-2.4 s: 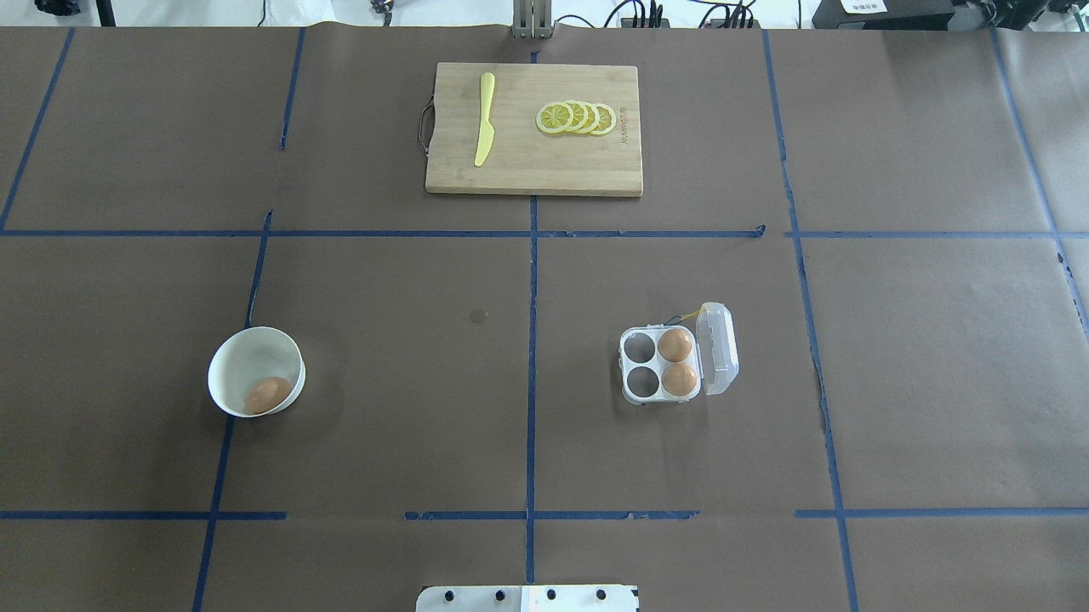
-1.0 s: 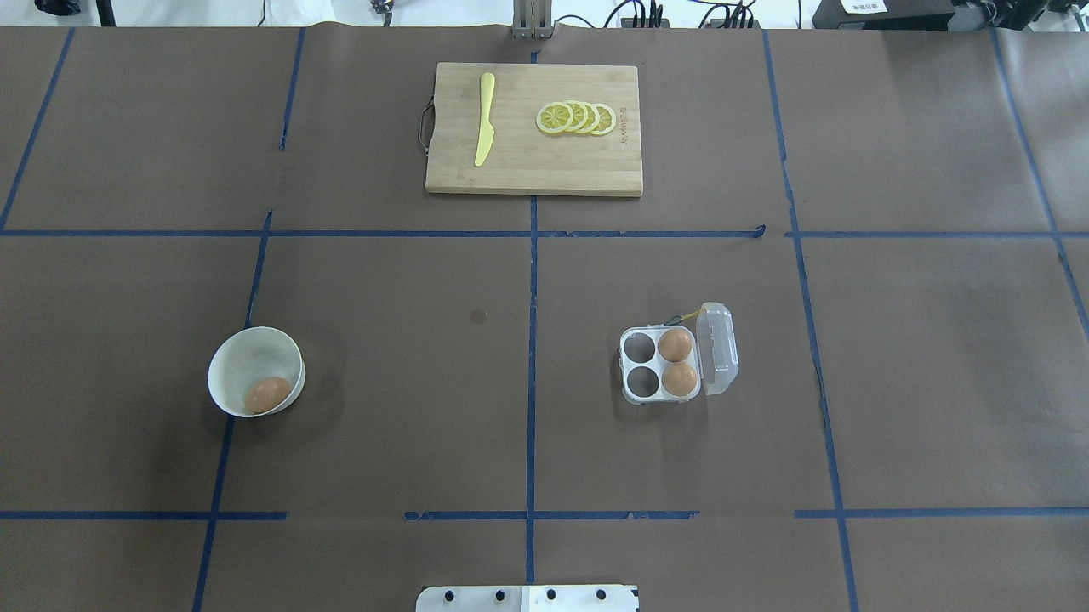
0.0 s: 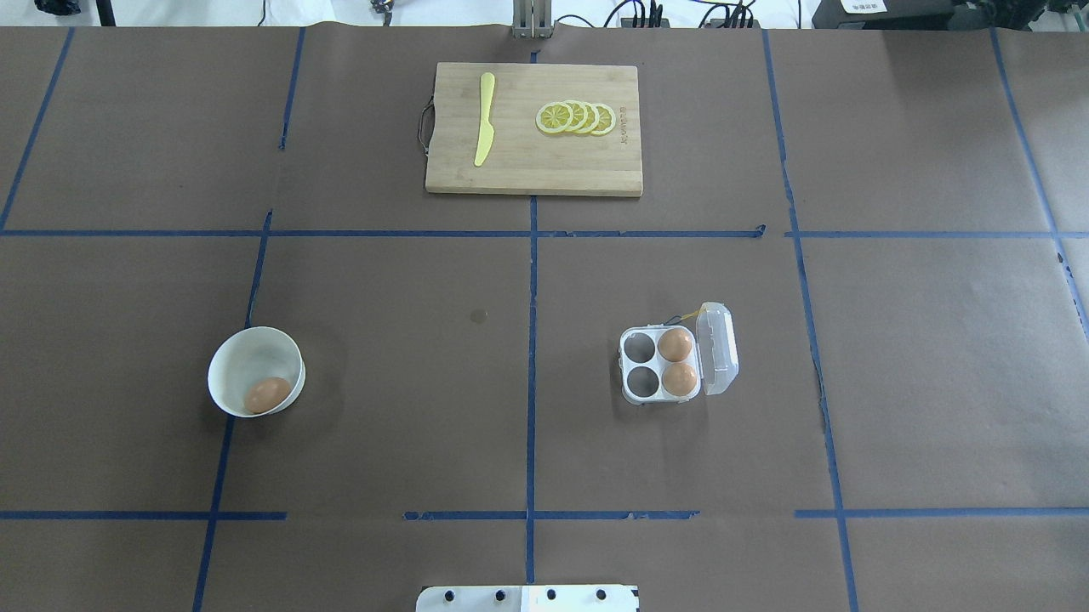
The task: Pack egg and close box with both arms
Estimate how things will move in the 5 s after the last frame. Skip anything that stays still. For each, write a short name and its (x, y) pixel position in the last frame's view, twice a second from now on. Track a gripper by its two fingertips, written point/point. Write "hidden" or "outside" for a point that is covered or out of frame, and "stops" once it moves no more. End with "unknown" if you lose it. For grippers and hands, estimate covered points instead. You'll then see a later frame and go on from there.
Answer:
brown egg: (267, 394) (267, 394) (267, 394) (267, 394) (266, 394) (263, 392) (257, 389) (257, 385) (255, 381) (281, 361) (384, 312)
robot's left gripper: outside (124, 246)/(158, 287) (213, 314)/(241, 347) (255, 340)/(279, 369) (260, 354)/(281, 382) (259, 368)/(279, 396) (257, 373)/(277, 401) (255, 373)/(275, 401) (260, 372)/(277, 396) (298, 338)/(314, 364) (396, 287)/(411, 318)

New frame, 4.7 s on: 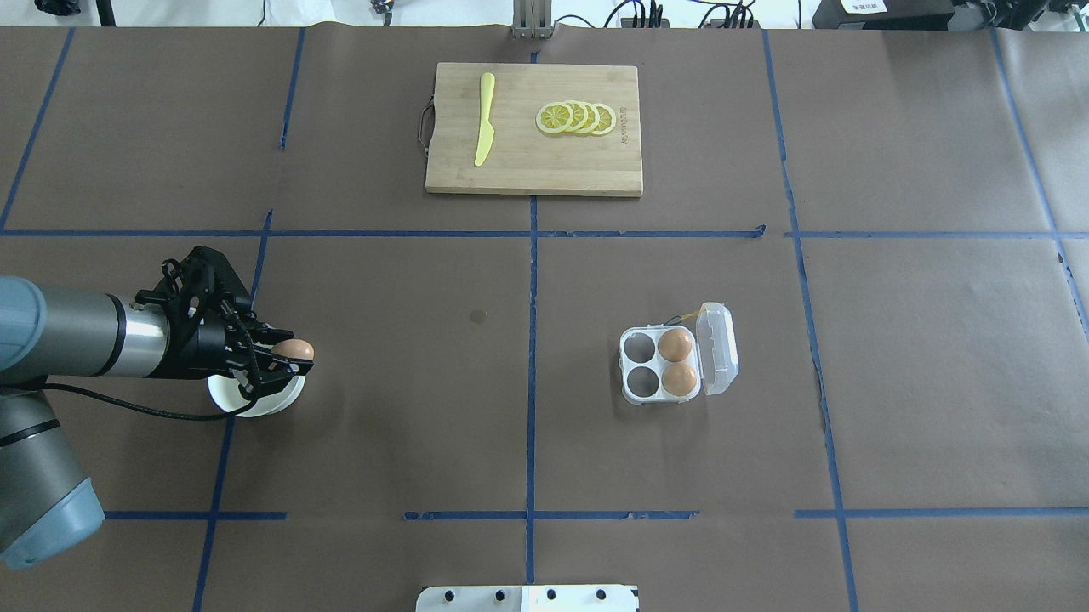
brown egg: (293, 352) (450, 297) (576, 329) (644, 360) (657, 356) (655, 362) (646, 373) stops
robot's left gripper: (328, 315)/(343, 344) (455, 274)/(469, 306) (589, 315)/(607, 347) (645, 343)/(666, 373) (660, 338)/(682, 367) (661, 337)/(683, 366) (655, 337)/(681, 370) (647, 325)/(681, 367) (579, 280)/(620, 332) (403, 183)/(445, 233) (120, 87)/(179, 135)

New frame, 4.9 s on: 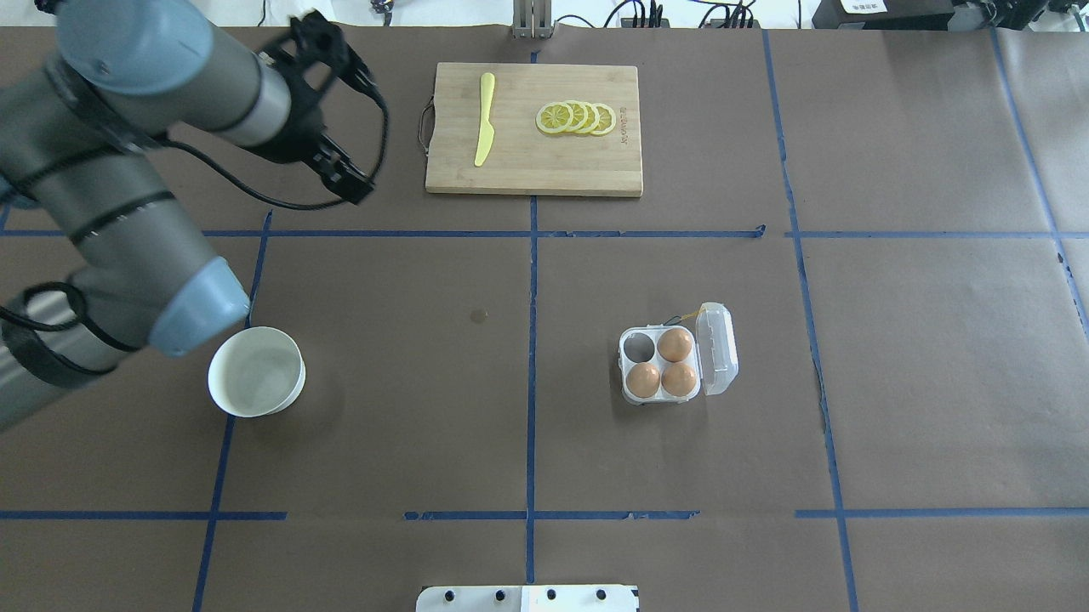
robot's left gripper: (206, 95)/(259, 147) outside/(1, 131) outside outside outside outside outside outside outside outside outside
robot's right gripper: outside outside outside (996, 290)/(1030, 290) (844, 322)/(844, 322) (706, 330)/(706, 330) (720, 313)/(720, 313) (831, 278)/(832, 278) (934, 255)/(976, 252) (1075, 244)/outside outside

